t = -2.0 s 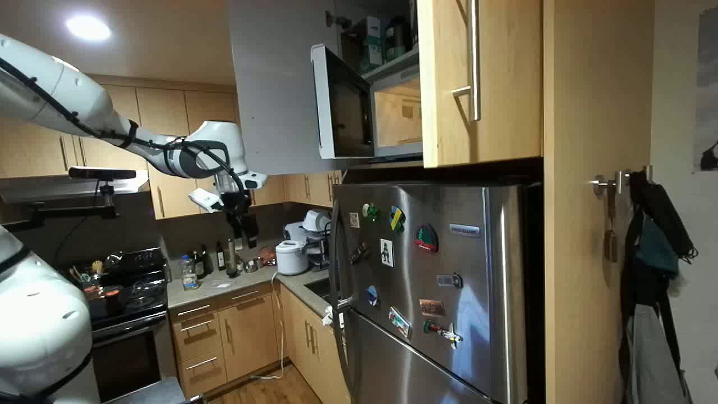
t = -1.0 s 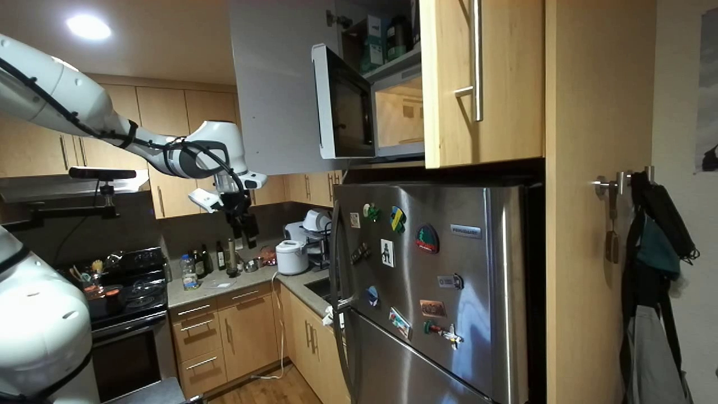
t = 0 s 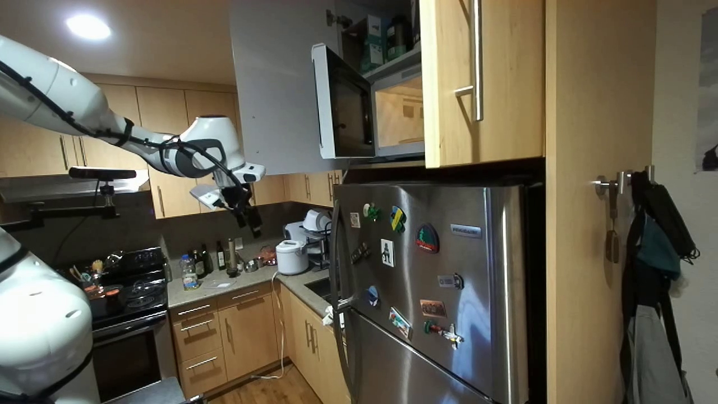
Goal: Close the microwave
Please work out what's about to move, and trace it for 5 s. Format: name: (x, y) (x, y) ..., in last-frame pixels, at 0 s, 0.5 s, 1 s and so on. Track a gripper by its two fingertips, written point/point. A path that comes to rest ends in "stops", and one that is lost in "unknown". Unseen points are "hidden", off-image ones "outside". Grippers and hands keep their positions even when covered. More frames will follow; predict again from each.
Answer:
white microwave door: (342, 108) (342, 108) (342, 108) (342, 108) (342, 108) (342, 108) (342, 108) (342, 108) (345, 107) (353, 105) (357, 104)
gripper: (259, 236)/(245, 226) (258, 205)/(242, 197) (255, 171)/(237, 163) (254, 168)/(236, 161) (261, 152)/(244, 144) (270, 138)/(262, 135) (289, 127)/(289, 127) (307, 132)/(306, 132) (325, 131)/(324, 131) (336, 133)/(336, 133) (344, 130)/(343, 130)

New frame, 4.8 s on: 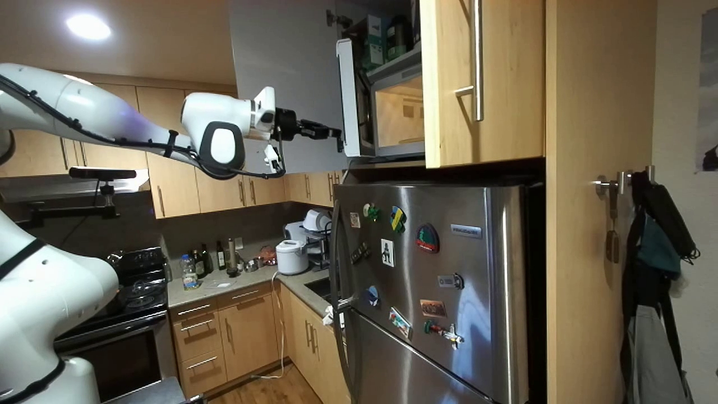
white microwave door: (356, 104) (358, 103) (359, 103) (358, 103) (358, 103) (368, 103) (376, 102) (382, 102) (386, 102) (389, 103) (393, 103)
gripper: (340, 133)/(340, 133) (348, 125)/(348, 125) (347, 123)/(347, 123) (345, 125)/(345, 125) (350, 130)/(350, 130) (363, 123)/(362, 123) (376, 119)/(376, 119) (381, 136)/(381, 136) (394, 127)/(394, 127) (409, 139)/(409, 139) (409, 138)/(409, 138)

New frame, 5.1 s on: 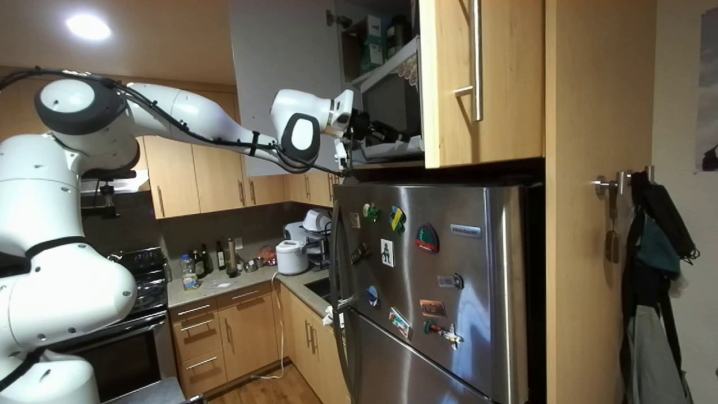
gripper: (409, 138)/(409, 138) (405, 135)/(405, 135) (408, 130)/(408, 129) (423, 124)/(423, 124) (434, 118)/(434, 118) (435, 122)/(435, 122) (437, 123)/(437, 123) (438, 110)/(438, 110) (436, 106)/(436, 106) (435, 109)/(435, 108) (428, 105)/(428, 105)

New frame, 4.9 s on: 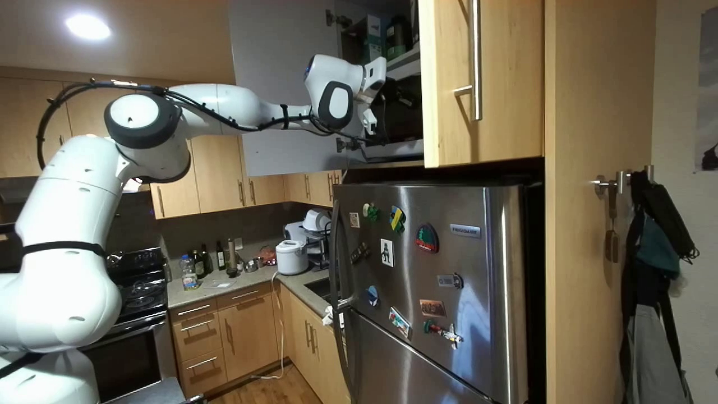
gripper: (429, 106)/(429, 105) (424, 107)/(423, 107) (425, 80)/(417, 75) (430, 74)/(425, 71) (422, 96)/(421, 96) (416, 105)/(415, 105) (410, 110)/(409, 110) (406, 117)/(401, 117) (402, 125)/(386, 126) (391, 138)/(368, 140) (389, 141)/(366, 142)

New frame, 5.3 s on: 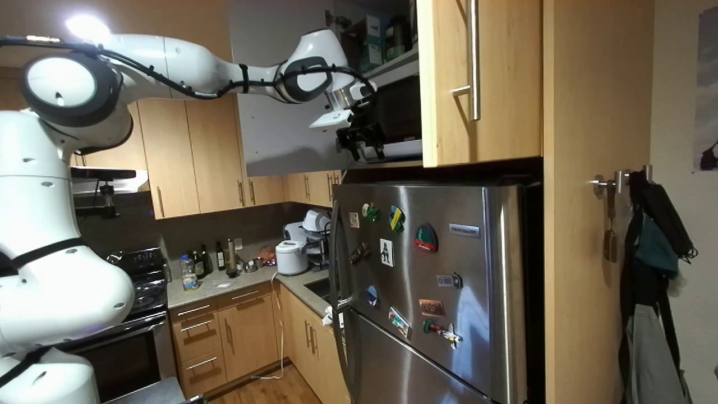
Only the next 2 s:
gripper: (382, 159)/(360, 160) (370, 193)/(346, 196) (366, 222)/(341, 226) (349, 238)/(321, 239) (329, 246)/(300, 247)

